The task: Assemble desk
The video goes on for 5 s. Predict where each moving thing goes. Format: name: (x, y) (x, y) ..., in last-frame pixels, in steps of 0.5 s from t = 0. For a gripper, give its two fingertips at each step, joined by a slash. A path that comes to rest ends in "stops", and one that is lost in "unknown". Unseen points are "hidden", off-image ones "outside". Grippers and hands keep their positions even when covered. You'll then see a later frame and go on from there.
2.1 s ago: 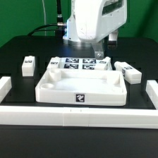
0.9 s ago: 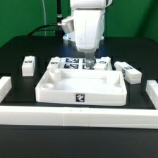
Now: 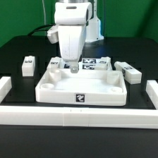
white square tabletop: (82, 87) (82, 87) (82, 87) (82, 87) (81, 87) (84, 88) (93, 92) (102, 96) (107, 97) stops
gripper: (75, 71)/(77, 62) (71, 74)/(74, 64) (64, 80)/(68, 71) (66, 77)/(67, 74) (66, 76)/(66, 75) (67, 76)/(67, 75) (74, 82)/(74, 81) (81, 86)/(81, 85) (84, 88)/(85, 84) (82, 86)/(84, 76) (90, 72)/(99, 64)

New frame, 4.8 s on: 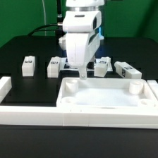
gripper: (85, 76)/(90, 68) (97, 71)/(109, 65) (95, 70)/(113, 65) (113, 72)/(137, 69) (117, 71)/(141, 68) (124, 68)/(146, 63) (124, 67)/(145, 65) (123, 67)/(144, 65) (117, 66)/(137, 64) (118, 71)/(139, 68) (121, 75)/(141, 72)

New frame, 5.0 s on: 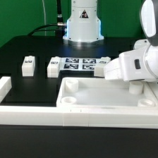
white table leg: hidden hidden hidden (124, 57) (123, 54) (125, 44) (130, 49) (137, 49) (141, 52) (150, 55) (150, 58)
gripper: (121, 75)/(141, 72) (123, 75)/(139, 73) (127, 73)/(136, 72) (122, 55)/(132, 53) (121, 56)/(131, 54) (122, 41)/(134, 40) (126, 41)/(138, 39) (130, 39)/(143, 37) (134, 39)/(148, 38) (142, 40)/(156, 38) (143, 43)/(157, 42)

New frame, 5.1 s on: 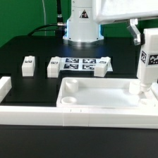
white table leg: (150, 59) (152, 67) (151, 70) (151, 72) (150, 75) (150, 78) stops
gripper: (143, 44)/(157, 42) (145, 52)/outside (145, 55)/outside (145, 57)/outside (143, 59)/(157, 58) (144, 63)/(157, 62) (145, 62)/outside (139, 63)/outside (137, 55)/outside (138, 52)/outside (140, 56)/outside

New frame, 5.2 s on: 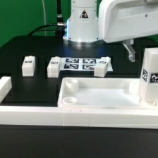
gripper: (138, 60)/outside (137, 60)/outside (137, 59)/outside (137, 60)/outside (141, 67)/outside (148, 67)/outside (145, 67)/outside (140, 66)/(156, 66) (142, 65)/(157, 66) (144, 65)/(157, 67) (146, 64)/(157, 68)

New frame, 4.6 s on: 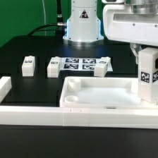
gripper: (144, 65)/(157, 67) (146, 64)/(157, 68) (142, 61)/outside (134, 63)/outside (133, 64)/outside (134, 67)/outside (142, 65)/(155, 62) (142, 64)/(157, 63) (143, 63)/outside (144, 63)/outside (134, 63)/outside

